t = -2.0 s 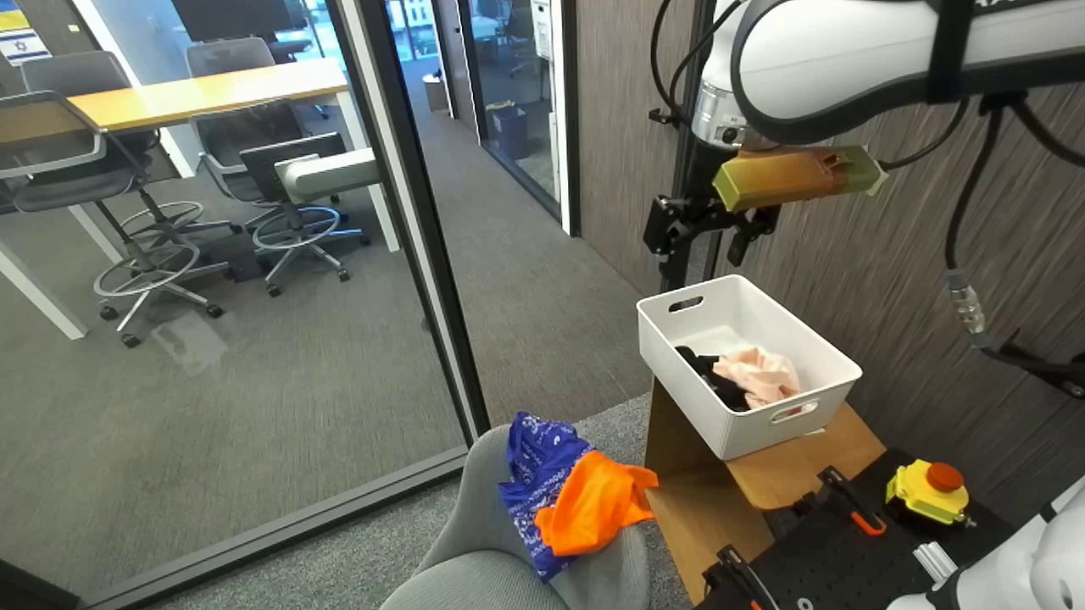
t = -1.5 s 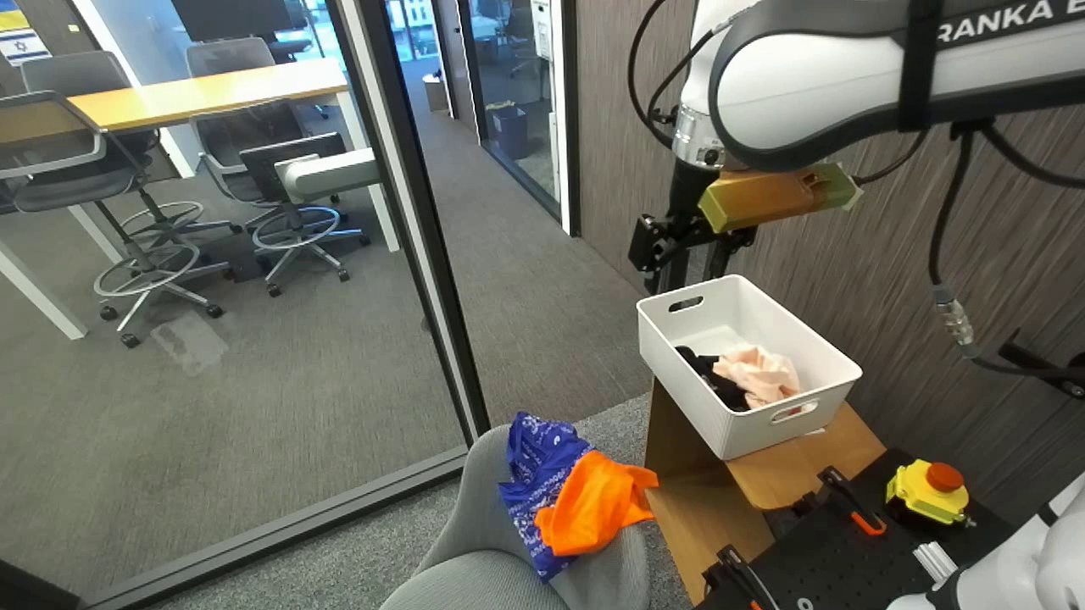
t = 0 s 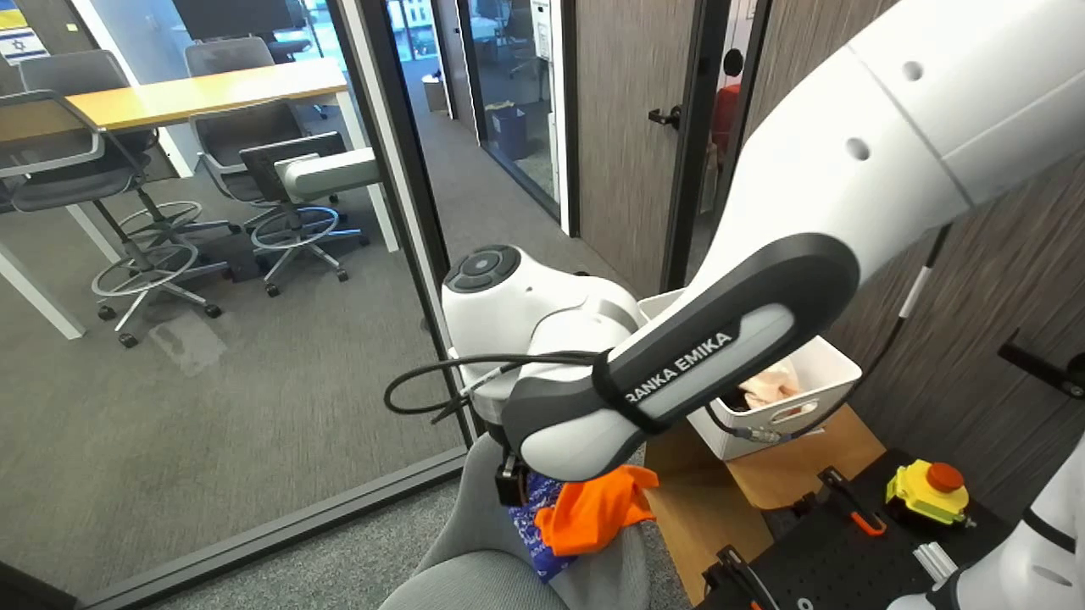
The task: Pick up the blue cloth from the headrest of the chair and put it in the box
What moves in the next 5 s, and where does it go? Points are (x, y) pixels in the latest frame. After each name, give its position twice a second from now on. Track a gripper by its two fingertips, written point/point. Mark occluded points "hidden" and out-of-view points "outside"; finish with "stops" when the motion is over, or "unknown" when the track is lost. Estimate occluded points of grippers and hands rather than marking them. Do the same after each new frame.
gripper: (531, 439)/(521, 496) (515, 486)/(528, 540) (510, 487)/(534, 531) (521, 468)/(547, 508) (528, 464)/(557, 500) (531, 464)/(564, 497) (532, 463)/(565, 496) (533, 463)/(566, 496) (536, 467)/(564, 494) (546, 477)/(556, 486) (550, 481)/(552, 483)

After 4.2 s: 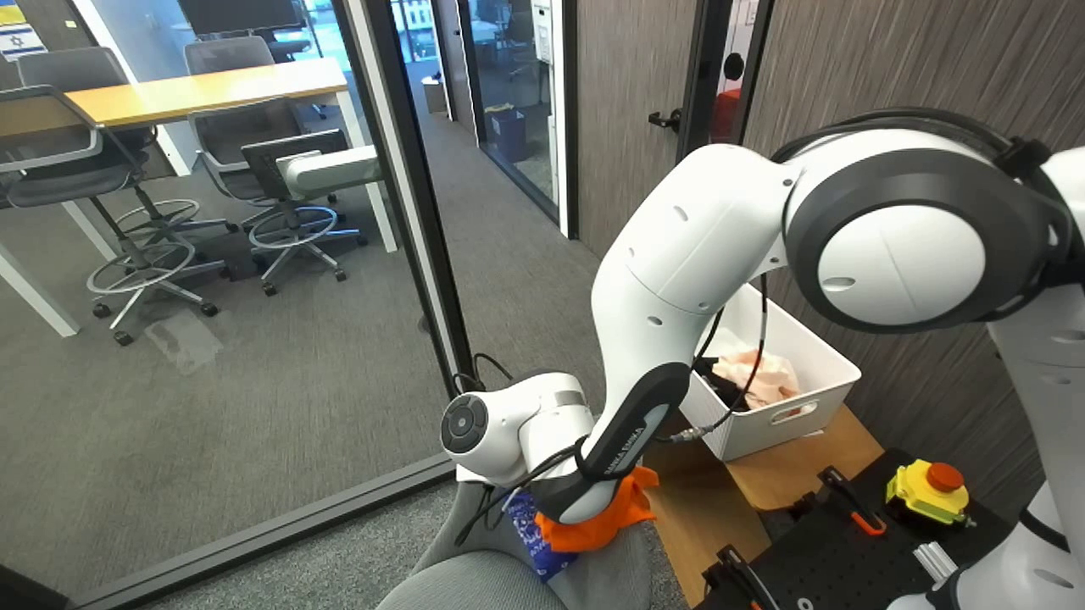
blue patterned cloth: (544, 486) (544, 486) (544, 485) (544, 465) (551, 430) hidden (699, 274) (704, 288) (709, 302) (714, 315) (721, 324)
gripper: (540, 471)/(561, 491) (550, 481)/(552, 483) (550, 480)/(552, 482) (547, 455)/(548, 456) (569, 378)/(570, 379) (652, 299)/(654, 301) (718, 244)/(719, 246) (731, 251)/(731, 253) (712, 276)/(711, 278) (720, 291)/(719, 292) (727, 299)/(726, 301)

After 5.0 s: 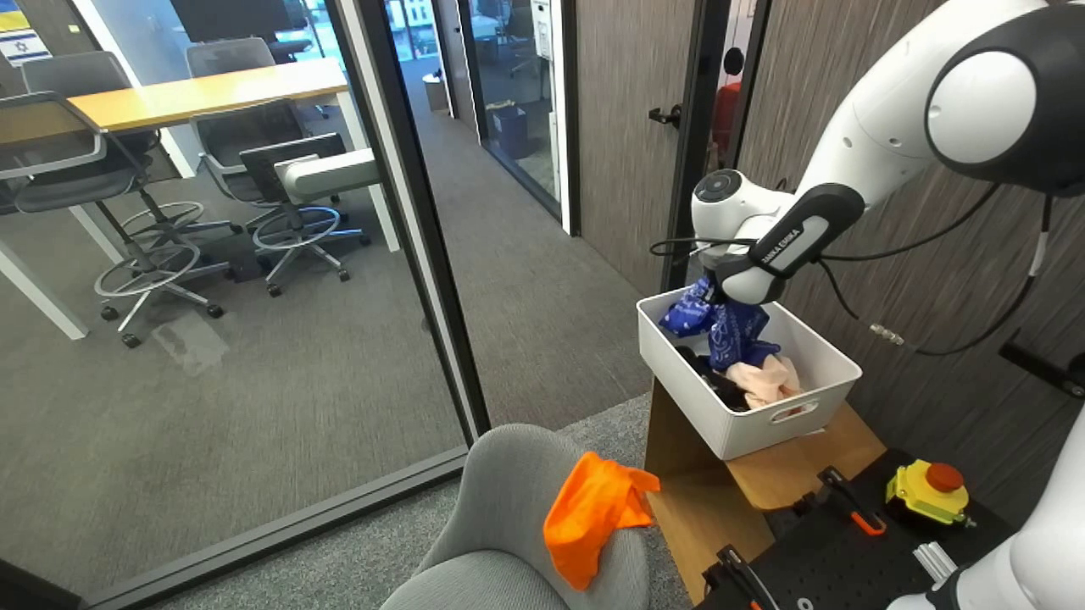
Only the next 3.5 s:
gripper: (727, 299)/(726, 301) (731, 300)/(720, 311) (736, 309)/(707, 330) (751, 308)/(717, 330) (785, 298)/(743, 319) (858, 275)/(806, 294) (901, 293)/(842, 313) (908, 306)/(846, 326)

